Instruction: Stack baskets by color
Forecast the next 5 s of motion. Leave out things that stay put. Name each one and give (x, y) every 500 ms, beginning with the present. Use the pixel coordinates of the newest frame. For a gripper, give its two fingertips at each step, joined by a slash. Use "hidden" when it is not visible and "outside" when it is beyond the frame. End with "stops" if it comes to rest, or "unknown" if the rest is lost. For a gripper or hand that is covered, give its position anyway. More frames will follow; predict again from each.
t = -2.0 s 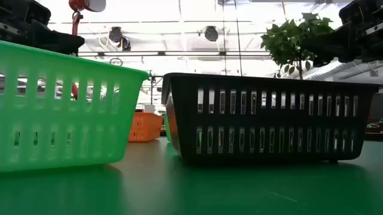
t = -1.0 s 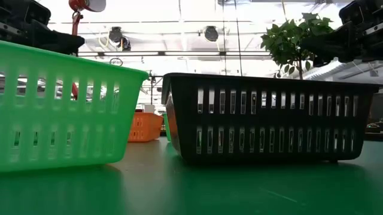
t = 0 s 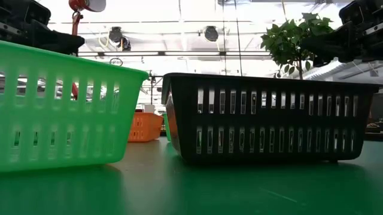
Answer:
robot's left gripper: (82, 40)/(80, 39) (82, 40)/(80, 39) (82, 40)/(80, 39) (82, 40)/(80, 39) (82, 40)/(80, 39) (82, 37)/(80, 36) (82, 37)/(80, 36) (82, 37)/(80, 36) outside outside outside
robot's right gripper: (300, 45)/(300, 45) (300, 45)/(300, 45) (300, 45)/(300, 45) (300, 45)/(300, 45) (300, 43)/(300, 43) (298, 7)/(298, 7) outside outside outside outside (269, 13)/(269, 13)

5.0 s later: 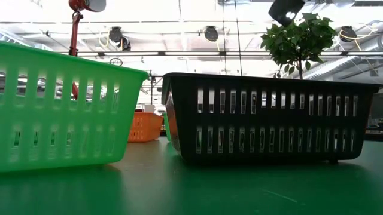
black plastic basket: (268, 118) (268, 118) (268, 118) (270, 117) (226, 75) (221, 25) (247, 58) (247, 71) (248, 79) (249, 86) (256, 102)
robot's left gripper: outside (106, 9)/(104, 7) (116, 30)/(114, 29) (118, 32)/(116, 31) (120, 30)/(118, 29) (120, 30)/(118, 29) (120, 30)/(119, 29) (121, 30)/(120, 29) (121, 30)/(120, 29) (122, 30)/(120, 28) (124, 28)/(122, 27)
robot's right gripper: (269, 13)/(269, 13) (326, 21)/(313, 28) (334, 67)/(292, 69) (328, 119)/(301, 114) (285, 66)/(282, 65) (240, 11)/(240, 11) (242, 51)/(242, 51) (242, 65)/(242, 65) (242, 74)/(242, 74) (247, 83)/(246, 83) (253, 100)/(253, 100)

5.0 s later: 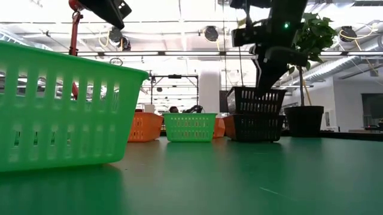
black plastic basket: (256, 102) (256, 109) (254, 120) (254, 122) stops
green plastic basket: (63, 110) (63, 110) (63, 110) (63, 110) (63, 110) (63, 110) (63, 110) (64, 112) (81, 90) (121, 33) (171, 51)
robot's left gripper: (124, 28)/(122, 27) (127, 25)/(126, 24) (127, 26)/(125, 25) (133, 17)/(133, 15) (129, 0)/outside (65, 19)/outside (42, 72)/outside (55, 89)/(10, 42) (53, 71)/(51, 69) (105, 6)/(105, 6) (170, 48)/(170, 48)
robot's right gripper: (253, 100)/(253, 100) (253, 106)/(253, 106) (252, 107)/(250, 104) (241, 77)/(240, 76) (235, 63)/(232, 64) (236, 63)/(233, 63) (244, 57)/(240, 58) (244, 57)/(240, 58) (245, 57)/(240, 58) (246, 57)/(242, 58) (262, 32)/(258, 34)

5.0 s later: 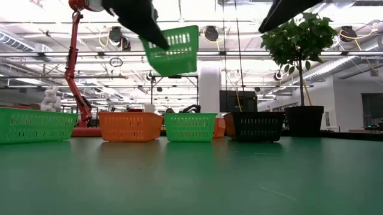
green plastic basket: (171, 51) (187, 70) (194, 99) (192, 103) (193, 124) stops
orange plastic basket: hidden hidden hidden hidden hidden hidden hidden hidden hidden (371, 121) (342, 84)
robot's left gripper: (170, 48)/(170, 48) (187, 70)/(187, 70) (193, 99)/(193, 99) (190, 104)/(190, 104) (193, 104)/(192, 106) (191, 64)/(191, 63) (167, 38)/(165, 34) (168, 32)/(166, 27) (175, 20)/(174, 14) (176, 18)/(175, 11) outside
robot's right gripper: (262, 32)/(258, 34) (268, 34)/(265, 35) (270, 30)/(266, 32) (270, 30)/(266, 32) (268, 28)/(265, 30) (275, 11)/(272, 21) outside outside outside outside outside

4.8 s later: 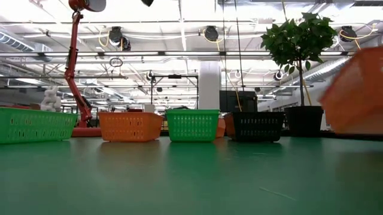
orange plastic basket: (359, 96) (316, 67) (243, 61) (226, 66) (226, 65) (207, 57) (180, 50) (153, 55) (135, 74) (131, 100) (131, 113)
robot's left gripper: outside outside (227, 24)/(230, 19) (217, 51)/(220, 52) (218, 53)/(218, 53) (202, 39)/(202, 39) (171, 36)/(171, 36) (136, 36)/(136, 36) (122, 58)/(122, 58) (119, 89)/(119, 89) (122, 103)/(121, 103)
robot's right gripper: outside (326, 45)/(326, 45) (245, 43)/(245, 43) (233, 53)/(233, 53) (229, 48)/(229, 48) (227, 38)/(226, 35) (226, 20)/(224, 17) (230, 21)/(228, 18) stops

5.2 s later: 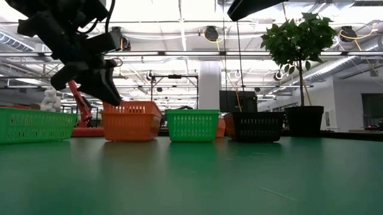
green plastic basket: (36, 125) (36, 125) (36, 125) (36, 125) (36, 125) (36, 125) (62, 102) (96, 72) (137, 58) (177, 65) (187, 64)
robot's left gripper: (122, 103)/(120, 105) (126, 89)/(122, 92) (101, 74)/(96, 74) (46, 75)/(33, 73) (8, 99)/outside outside outside (64, 55)/(63, 55) (135, 46)/(135, 46) (172, 61)/(172, 62) (180, 56)/(180, 57)
robot's right gripper: (230, 21)/(228, 18) (230, 21)/(228, 18) (231, 22)/(229, 19) (231, 23)/(229, 19) (231, 22)/(229, 19) (230, 22)/(228, 18) (226, 18)/(224, 15) (215, 14)/(216, 13) (197, 13)/(198, 14) (188, 22)/(191, 23) (187, 40)/(189, 41)

